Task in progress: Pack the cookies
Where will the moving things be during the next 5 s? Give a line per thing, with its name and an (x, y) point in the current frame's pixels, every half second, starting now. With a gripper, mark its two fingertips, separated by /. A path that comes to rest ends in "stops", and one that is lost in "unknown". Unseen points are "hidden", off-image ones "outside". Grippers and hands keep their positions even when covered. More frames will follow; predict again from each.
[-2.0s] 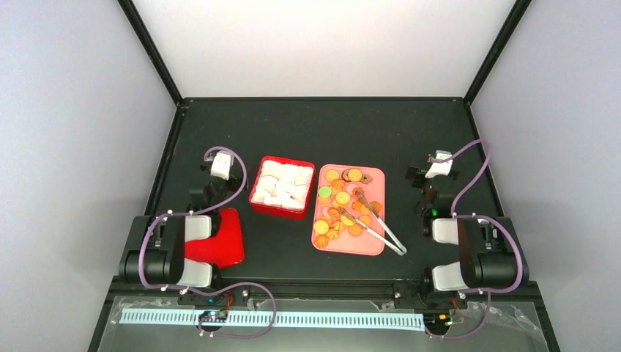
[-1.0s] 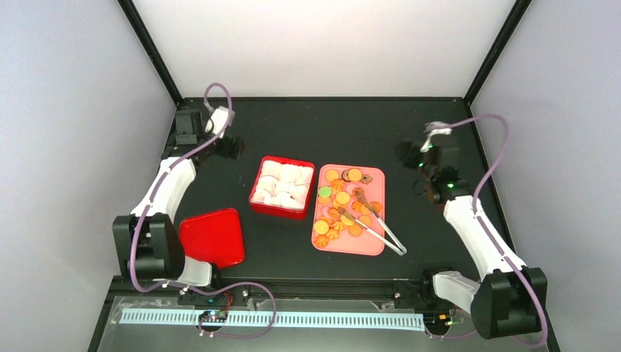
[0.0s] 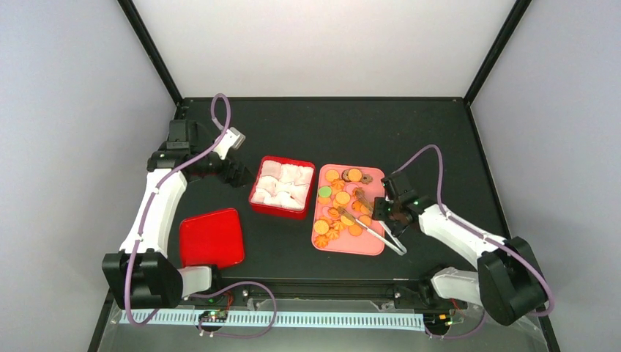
metal tongs with white handles: (375, 224) (372, 228) (366, 222) (324, 208) (307, 210) (294, 208) (286, 194) (287, 184) (295, 188) (300, 198) (299, 193)
left gripper: (243, 187)/(252, 174) (246, 189)/(255, 177) (254, 197)/(265, 189) (242, 214)/(253, 207) (254, 215)/(262, 204) (266, 212)/(271, 202) (276, 202)/(278, 195) (285, 182)/(285, 177) (288, 182)/(288, 177) (288, 192)/(288, 185) (283, 201)/(277, 172)
right gripper: (376, 203)/(374, 221) (370, 209)/(371, 226) (365, 208)/(368, 224) (323, 198)/(327, 215) (306, 202)/(311, 218) (294, 202)/(300, 218) (297, 187)/(309, 203) (329, 161)/(342, 179) (315, 189)/(319, 197) (312, 195)/(308, 210) (309, 201)/(309, 207)

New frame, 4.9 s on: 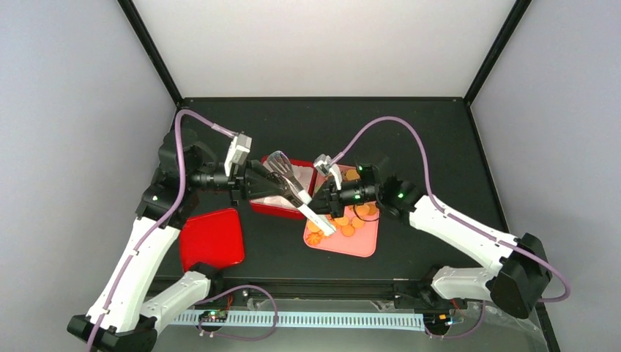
metal tongs with white handles: (300, 195) (294, 198) (288, 203) (283, 208) (283, 207) (285, 207) (295, 200) (303, 172) (308, 165) (311, 162) (315, 162)
left gripper: (287, 193)/(286, 184) (279, 207)/(275, 181) (275, 214)/(273, 192) (270, 220)/(271, 201) (269, 218)/(270, 203) (271, 217)/(272, 208) (285, 212)/(285, 206) (292, 198)/(289, 193) (298, 193)/(297, 188) (301, 192)/(299, 186) (298, 194)/(292, 178)
right gripper: (310, 201)/(309, 209) (301, 203)/(303, 211) (292, 205)/(297, 216) (285, 206)/(292, 220) (285, 205)/(292, 219) (285, 202)/(293, 216) (293, 181)/(309, 201) (331, 165)/(351, 187) (313, 167)/(335, 186) (302, 162)/(312, 171) (307, 162)/(311, 167)

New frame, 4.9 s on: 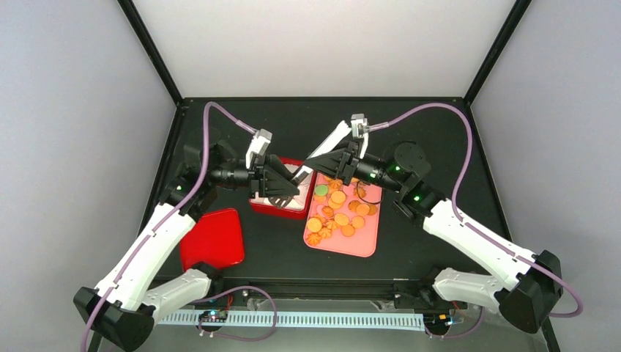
metal tongs with white handles: (311, 162) (338, 160) (340, 169) (338, 173) (338, 178) (344, 174) (324, 145) (272, 146) (264, 143) (266, 145) (288, 136)
round orange cookie: (338, 196) (338, 196) (338, 196) (338, 196) (341, 197) (346, 195) (322, 165) (280, 167) (272, 165) (278, 182) (278, 183)
round orange cookie: (314, 225) (314, 225) (314, 225) (314, 225) (318, 226) (328, 229) stops
left gripper: (300, 194)/(296, 180) (284, 193)/(269, 165) (238, 193)/(247, 179) (243, 194)/(249, 179) (249, 200)/(254, 186) (253, 208)/(260, 195) (239, 191)/(244, 175) (232, 201)/(235, 184) stops
right gripper: (304, 161)/(308, 166) (327, 162)/(333, 169) (335, 172)/(343, 182) (333, 176)/(341, 186) (334, 180)/(342, 190) (340, 179)/(347, 189) (320, 151)/(328, 159) (267, 150)/(276, 159) (259, 147)/(268, 157) (260, 150)/(270, 159) (282, 141)/(293, 152)

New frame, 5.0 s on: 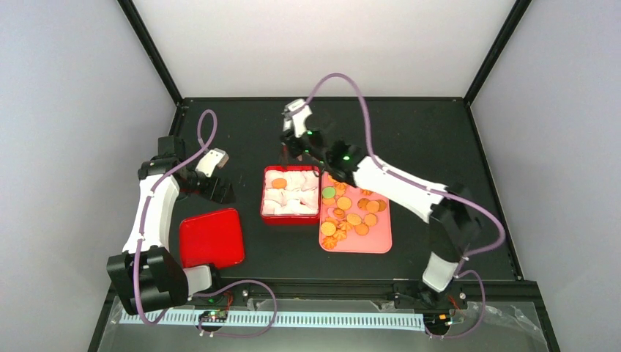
metal tongs with white handles: (288, 136) (325, 159) (331, 167) (330, 170) (328, 154) (301, 143) (312, 142) (342, 167) (344, 176) (344, 181) (335, 160)
round green cookie: (328, 193) (328, 193) (329, 193) (330, 193) (326, 174) (301, 186) stops
round orange cookie: (343, 203) (343, 203) (343, 203) (343, 203) (343, 203) (343, 203) (343, 203) (343, 203) (343, 203) (345, 203) (335, 180)
right gripper: (282, 141)/(293, 152) (322, 163)/(330, 173) (327, 171)/(335, 180) (326, 173)/(335, 182) (325, 159)/(333, 168) (297, 148)/(306, 157) (307, 147)/(316, 157) (338, 172)/(346, 182) (340, 179)/(348, 190) (340, 184)/(347, 194) (331, 164)/(339, 174)

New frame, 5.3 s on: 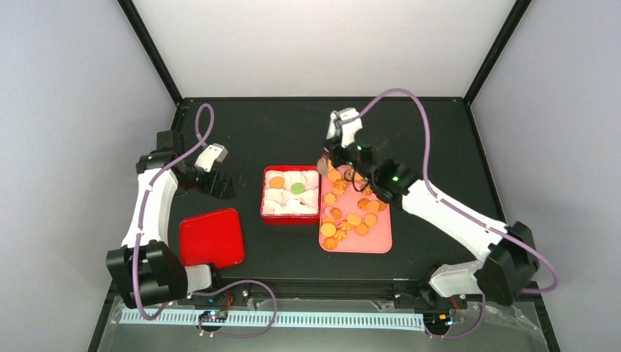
metal tongs with white handles: (329, 146) (305, 149) (304, 149) (324, 150) (341, 154) (339, 157) (342, 155) (343, 157) (343, 161) (343, 163) (333, 154)
round orange cookie: (328, 166) (312, 171) (311, 180) stops
right gripper: (325, 152)/(334, 161) (301, 153)/(309, 161) (299, 152)/(309, 161) (320, 153)/(329, 163) (337, 158)/(345, 167) (335, 161)/(343, 171) (338, 160)/(346, 170) (339, 162)/(346, 171) (339, 166)/(346, 175) (339, 167)/(346, 175) (328, 159)/(336, 168)

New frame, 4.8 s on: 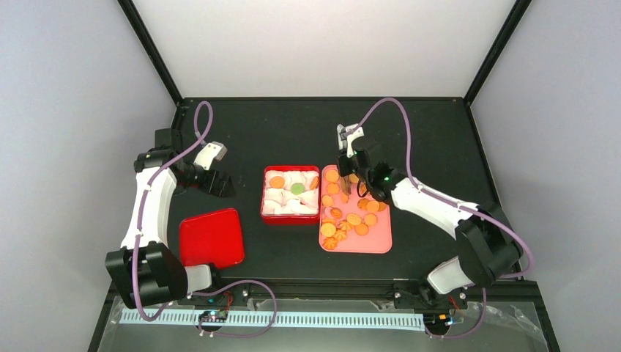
metal tongs with white handles: (343, 160) (317, 144) (272, 156) (264, 156) (295, 155) (327, 187) (329, 198) (333, 197) (329, 170) (289, 154) (286, 159)
orange swirl cookie: (344, 195) (317, 177) (280, 190) stops
round orange cookie: (328, 229) (328, 229) (328, 229) (328, 229) (328, 229) (328, 229) (328, 229) (328, 227) (320, 201) (290, 185) (289, 191)
right gripper: (339, 164)/(346, 173) (313, 151)/(321, 161) (268, 161)/(276, 170) (259, 160)/(270, 170) (291, 160)/(300, 172) (323, 189)/(332, 203) (323, 198)/(335, 211) (327, 196)/(338, 210) (323, 171)/(335, 185) (284, 157)/(294, 168) (281, 160)/(290, 171)

